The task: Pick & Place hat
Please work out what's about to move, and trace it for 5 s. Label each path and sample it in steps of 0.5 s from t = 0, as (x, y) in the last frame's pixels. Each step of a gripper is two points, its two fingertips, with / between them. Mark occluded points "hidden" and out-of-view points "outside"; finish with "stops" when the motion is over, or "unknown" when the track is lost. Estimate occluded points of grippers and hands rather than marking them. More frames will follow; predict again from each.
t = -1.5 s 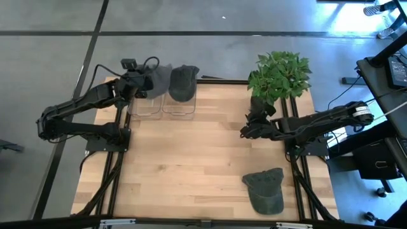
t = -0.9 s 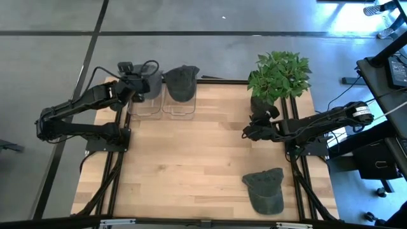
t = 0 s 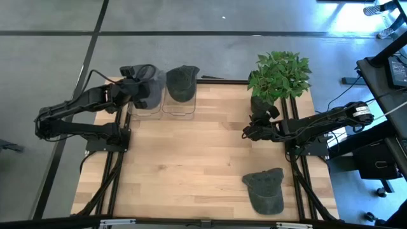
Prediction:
robot's left gripper: (146, 79)/(146, 79) (147, 81)/(147, 81) (142, 76)/(142, 76) (142, 71)/(142, 72) (137, 69)/(137, 70) (135, 66)/(139, 71) (134, 62)/(139, 69) (151, 80)/(157, 87) (181, 104)/(179, 113) (183, 107)/(181, 116) (183, 107)/(181, 116)
robot's right gripper: (249, 115)/(254, 112) (249, 115)/(254, 112) (249, 115)/(254, 112) (249, 115)/(254, 112) (249, 115)/(254, 112) (249, 115)/(254, 112) (249, 115)/(253, 112) (245, 116)/(249, 112) (241, 148)/(241, 143) (258, 174)/(259, 169) (266, 180)/(267, 174)

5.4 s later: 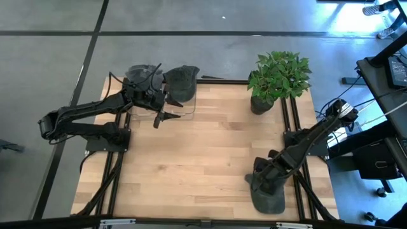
dark green baseball cap: (266, 190) (263, 188) (263, 188) (247, 163) (224, 135) (211, 129) (205, 127) (204, 126) (204, 127) (202, 128) (198, 131)
robot's left gripper: (183, 107)/(181, 116) (183, 107)/(181, 116) (183, 105)/(181, 115) (184, 103)/(183, 112) (191, 103)/(190, 110) (193, 106)/(193, 112) (195, 114)/(196, 118) (197, 121)/(196, 125) (197, 120)/(196, 125) (196, 124)/(196, 125) (191, 130)/(191, 130)
robot's right gripper: (265, 180)/(266, 174) (256, 177)/(256, 172) (256, 176)/(256, 173) (248, 158)/(248, 158) (224, 135)/(224, 135) (213, 127)/(213, 127) (208, 125)/(208, 125) (206, 121)/(206, 121) (204, 122)/(204, 122) (204, 122)/(204, 122) (207, 127)/(207, 125)

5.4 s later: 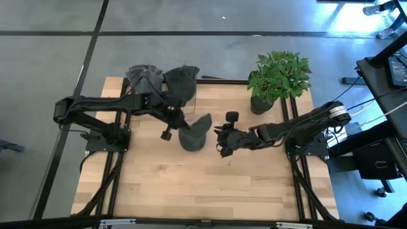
robot's left gripper: (189, 128)/(189, 128) (187, 133)/(187, 133) (186, 135)/(186, 135) (186, 134)/(186, 134) (186, 138)/(186, 138) (187, 138)/(187, 138) (188, 138)/(187, 138) (188, 136)/(187, 137) (187, 129)/(185, 133) (189, 125)/(188, 132) (191, 128)/(189, 134)
robot's right gripper: (214, 129)/(215, 127) (216, 129)/(216, 126) (215, 126)/(215, 123) (219, 134)/(218, 125) (216, 134)/(214, 125) (213, 140)/(211, 131) (210, 140)/(209, 135) (209, 137)/(209, 136) (209, 128)/(208, 128) (206, 126)/(206, 126) (202, 136)/(202, 135)

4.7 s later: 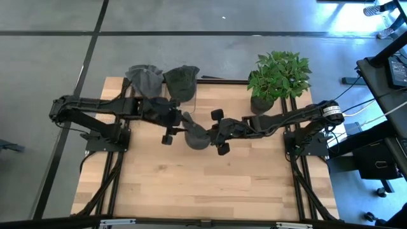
dark green baseball cap: (196, 134) (196, 144) (195, 144) (196, 143) (197, 142) (197, 141) (192, 124) (187, 106) (182, 89) (180, 90) (181, 87)
robot's left gripper: (190, 123)/(189, 130) (193, 127)/(191, 133) (193, 136)/(191, 140) (193, 137)/(190, 141) (191, 138)/(189, 140) (191, 138)/(191, 138) (194, 117)/(194, 118) (184, 93)/(184, 94) (181, 81)/(181, 82) (179, 82)/(179, 83) (182, 80)/(182, 80)
robot's right gripper: (205, 132)/(205, 131) (201, 136)/(201, 135) (202, 136)/(202, 135) (201, 136)/(201, 135) (201, 133)/(201, 132) (202, 137)/(201, 134) (217, 115)/(219, 108) (229, 122)/(232, 115) (227, 131)/(229, 124) (231, 130)/(233, 122) (232, 129)/(234, 122)

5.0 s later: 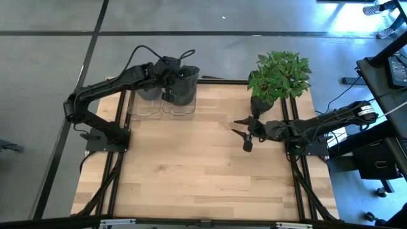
robot's left gripper: (182, 80)/(182, 80) (181, 77)/(181, 77) (181, 77)/(181, 78) (179, 75)/(179, 76) (178, 72)/(178, 77) (175, 67)/(175, 75) (173, 81)/(174, 89) (165, 100)/(164, 108) (155, 108)/(154, 115) (156, 110)/(155, 117) (159, 110)/(158, 116)
robot's right gripper: (232, 129)/(234, 122) (232, 129)/(234, 122) (232, 129)/(234, 122) (232, 129)/(234, 122) (232, 129)/(234, 122) (232, 129)/(234, 122) (232, 132)/(233, 125) (244, 134)/(244, 126) (249, 135)/(249, 128) (251, 133)/(251, 127) (253, 131)/(254, 125)

